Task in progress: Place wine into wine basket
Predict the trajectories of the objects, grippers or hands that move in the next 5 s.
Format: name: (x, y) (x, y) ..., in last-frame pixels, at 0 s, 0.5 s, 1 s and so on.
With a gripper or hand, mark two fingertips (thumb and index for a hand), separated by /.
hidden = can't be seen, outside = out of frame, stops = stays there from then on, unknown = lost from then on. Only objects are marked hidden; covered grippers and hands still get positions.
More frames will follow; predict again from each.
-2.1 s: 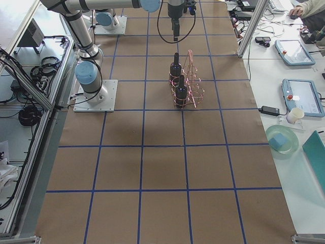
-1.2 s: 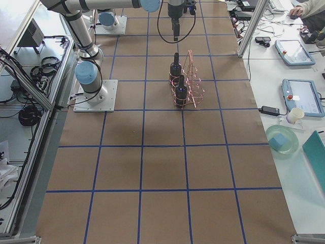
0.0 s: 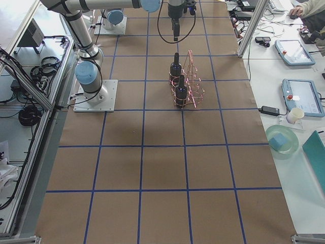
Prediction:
dark wine bottle: hidden hidden hidden hidden hidden hidden hidden (164, 24) (158, 32) (158, 33) (157, 34)
robot's left gripper: outside outside outside outside outside outside outside (165, 7)/(166, 10) (157, 17)/(157, 20) (156, 19)/(157, 21) (157, 20)/(158, 23)

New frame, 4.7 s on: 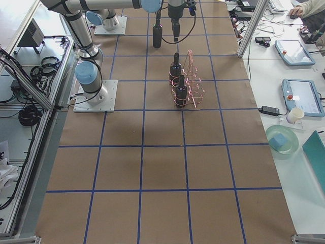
robot's left gripper: (157, 19)/(157, 22) (157, 19)/(158, 23) (158, 3)/(160, 12) outside outside outside outside outside stops
robot's right gripper: (174, 31)/(175, 42) (174, 31)/(176, 42) (174, 31)/(176, 42) (171, 24)/(171, 34) (164, 13)/(162, 22) (156, 13)/(155, 21) (155, 17)/(154, 24) (156, 18)/(155, 25) (156, 20)/(156, 25) (156, 20)/(156, 23) (158, 20)/(158, 23)

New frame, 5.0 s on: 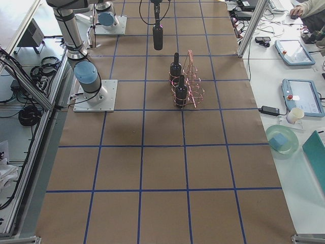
dark wine bottle: (158, 35) (160, 48) (167, 60) (174, 66) (179, 69) (180, 72) (180, 76) (180, 79) stops
person's hand: (291, 11)/(290, 15) (291, 11)/(290, 15) (291, 11)/(290, 15) (291, 11)/(290, 15) (291, 11)/(290, 15) (291, 11)/(290, 15) (289, 9)/(287, 11) (285, 6)/(283, 5) outside outside outside
robot's right gripper: (158, 20)/(158, 22) (162, 30)/(162, 33) (165, 45)/(166, 49) (179, 52)/(180, 55) (182, 54)/(184, 58) (182, 57)/(184, 61) (181, 61)/(182, 65) (181, 66)/(182, 70) (182, 66)/(183, 73) (177, 45)/(179, 56) (170, 24)/(170, 35)

